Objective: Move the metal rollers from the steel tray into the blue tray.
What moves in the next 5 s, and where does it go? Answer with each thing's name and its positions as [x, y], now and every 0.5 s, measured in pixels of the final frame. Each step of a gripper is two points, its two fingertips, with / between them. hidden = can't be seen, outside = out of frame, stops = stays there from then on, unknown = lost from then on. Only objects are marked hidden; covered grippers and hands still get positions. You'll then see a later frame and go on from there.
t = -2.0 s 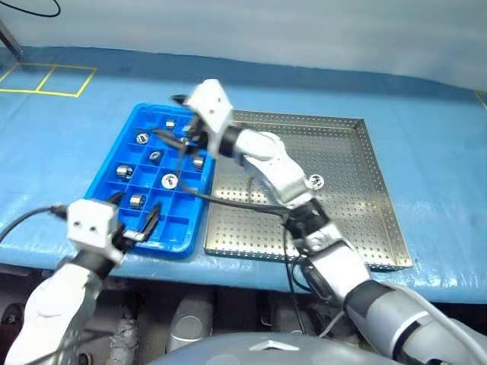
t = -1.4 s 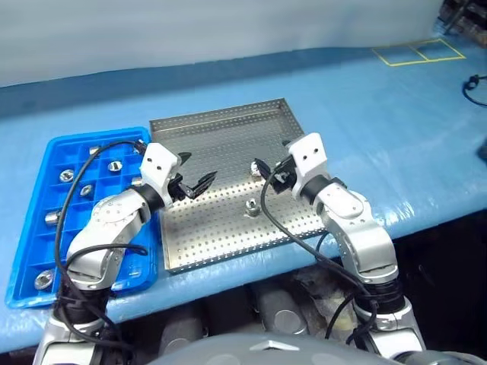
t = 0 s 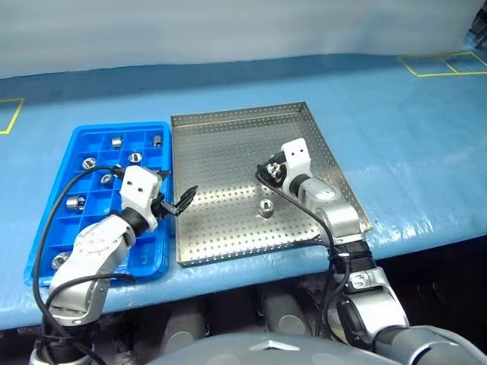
metal roller: [274, 170] [277, 167] [277, 161] [208, 184] [161, 207] [147, 214] [148, 214] [154, 211] [158, 213] hidden hidden
metal roller: [266, 208] [266, 208] [266, 208] hidden [274, 209] [274, 211] [276, 211] [278, 211] [275, 211] [268, 210] [261, 209]
left gripper: [170, 171]/[198, 186] [169, 171]/[197, 186] [168, 172]/[196, 186] [109, 178]/[144, 187] [76, 194]/[115, 200] [54, 209]/[95, 214] [45, 216]/[87, 221] [48, 212]/[89, 218] [72, 202]/[110, 211] [123, 188]/[156, 201] [175, 175]/[201, 191]
right gripper: [257, 166]/[274, 157] [266, 171]/[280, 160] [267, 167]/[282, 157] [199, 191]/[214, 177] [155, 217]/[168, 201] [142, 223]/[154, 207] [144, 224]/[154, 207] [146, 221]/[159, 200] [162, 221]/[180, 195] [199, 212]/[221, 192] [236, 202]/[261, 188]

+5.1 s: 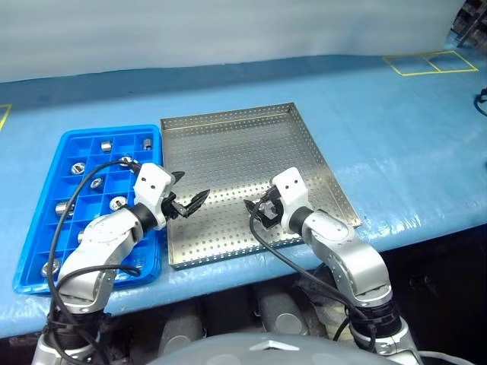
metal roller: hidden hidden hidden hidden [142, 224] [180, 204] hidden hidden hidden [170, 209] hidden
metal roller: [259, 208] [257, 208] [257, 207] [245, 200] [167, 205] [134, 236] [139, 231] [146, 225] [145, 233] [138, 236] hidden
left gripper: [185, 173]/[210, 189] [189, 177]/[213, 195] [194, 182]/[217, 201] [175, 186]/[200, 203] [82, 193]/[119, 205] [33, 244]/[80, 245] [45, 259]/[91, 258] [58, 248]/[102, 250] [95, 214]/[134, 221] [162, 170]/[193, 184] [202, 162]/[226, 179]
right gripper: [243, 200]/[269, 188] [243, 205]/[266, 193] [247, 210]/[264, 199] [236, 204]/[249, 193] [156, 214]/[169, 194] [126, 249]/[137, 224] [132, 243]/[143, 221] [135, 233]/[147, 207] [160, 202]/[179, 172] [226, 159]/[249, 139] [272, 173]/[297, 157]

